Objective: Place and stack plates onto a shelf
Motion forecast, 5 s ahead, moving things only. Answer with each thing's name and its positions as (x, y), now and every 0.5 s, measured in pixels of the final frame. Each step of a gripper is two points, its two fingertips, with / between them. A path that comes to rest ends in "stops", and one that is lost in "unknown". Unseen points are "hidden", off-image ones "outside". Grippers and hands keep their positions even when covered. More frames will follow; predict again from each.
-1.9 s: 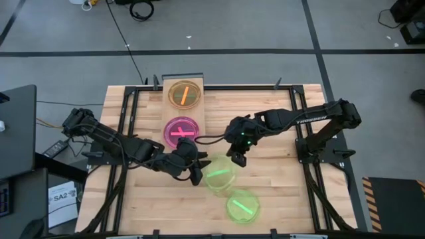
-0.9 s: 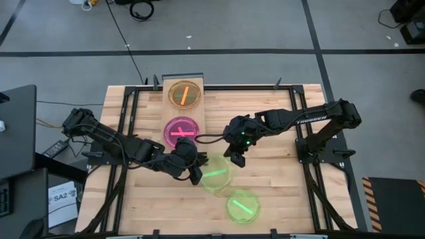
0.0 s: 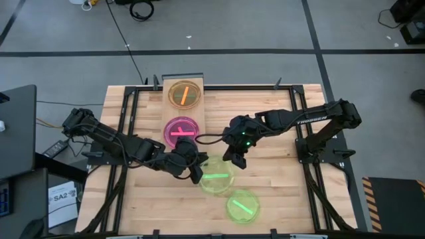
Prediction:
green translucent plate: (215, 176) (215, 178) (214, 179) (214, 155) (208, 130) (194, 106) (185, 93) stops
robot's left gripper: (208, 158)/(208, 158) (208, 159)/(208, 159) (208, 159)/(208, 159) (209, 142)/(209, 142) (201, 112)/(201, 112) (182, 91)/(183, 91) (170, 78)/(170, 78) (173, 82)/(173, 82) (172, 82)/(174, 82) (170, 81)/(176, 83) (181, 90)/(186, 93)
robot's right gripper: (223, 159)/(224, 157) (226, 156)/(225, 153) (253, 132)/(252, 128) (258, 139)/(258, 136) (246, 149)/(246, 146) (242, 159)/(241, 155) (240, 164)/(239, 161) (239, 165)/(238, 162) (239, 166)/(238, 162) (240, 166)/(238, 162) (242, 171)/(241, 168)

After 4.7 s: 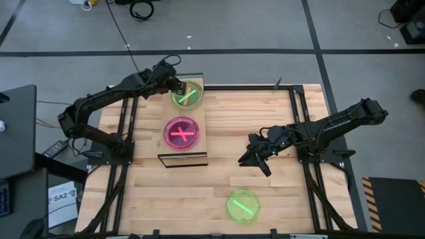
robot's left gripper: (171, 82)/(178, 84) (187, 100)/(193, 104) (199, 122)/(202, 128) (202, 135)/(205, 141) (203, 135)/(206, 142) stops
robot's right gripper: (240, 166)/(239, 162) (245, 178)/(244, 174) (255, 183)/(255, 179) (254, 188)/(254, 184) (252, 195)/(252, 192) (251, 196)/(251, 193) (246, 189)/(247, 186) (247, 189)/(247, 185) (247, 188)/(248, 185) (248, 187)/(248, 187) (243, 187)/(243, 187)

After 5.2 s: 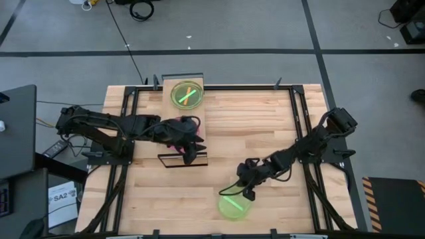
green translucent plate: (234, 203) (222, 198) (214, 195) (213, 194) (212, 193) (211, 193) (211, 193) (211, 193) (211, 197) (210, 200) (209, 202)
robot's left gripper: (204, 141)/(206, 148) (195, 166)/(197, 173) (192, 186)/(196, 192) (194, 187)/(199, 191) (194, 186)/(199, 191) (195, 187)/(198, 190) (196, 188)/(197, 189) stops
robot's right gripper: (238, 186)/(238, 186) (229, 181)/(229, 181) (222, 178)/(222, 178) (221, 177)/(221, 177) (220, 176)/(220, 176) (220, 176)/(220, 176) (219, 176)/(220, 175) (219, 176)/(219, 175) (224, 190)/(223, 186) (230, 188)/(228, 184) (244, 170)/(242, 165)

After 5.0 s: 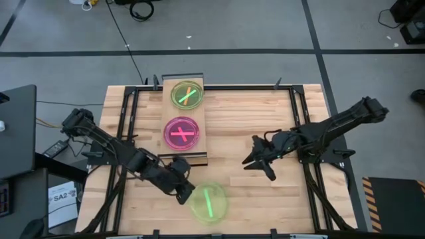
green translucent plate: (209, 202) (196, 163) (182, 135) (181, 131) (182, 133) stops
robot's left gripper: (195, 188)/(195, 188) (182, 154)/(183, 155) (162, 126)/(162, 127) (164, 124)/(164, 124) (164, 124)/(166, 125) (163, 124)/(167, 125) (179, 120)/(183, 123) (186, 125)/(188, 130) (162, 136)/(163, 141) (171, 146)/(171, 151) (168, 132)/(168, 137)
robot's right gripper: (244, 170)/(242, 165) (245, 165)/(244, 160) (244, 165)/(243, 160) (244, 165)/(243, 160) (244, 165)/(243, 160) (244, 165)/(243, 160) (239, 153)/(239, 148) (240, 139)/(240, 138) (265, 131)/(265, 130) (266, 128)/(266, 127) (271, 129)/(270, 128)

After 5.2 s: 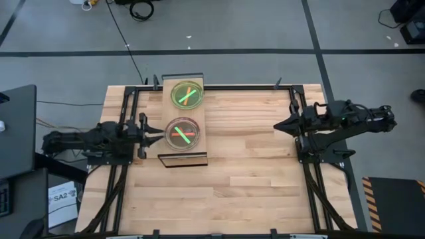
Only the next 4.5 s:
robot's right gripper: (273, 128)/(273, 127) (274, 128)/(274, 127) (274, 128)/(274, 128) (273, 131)/(273, 131) (276, 135)/(276, 134) (269, 137)/(269, 136) (266, 137)/(266, 136) stops

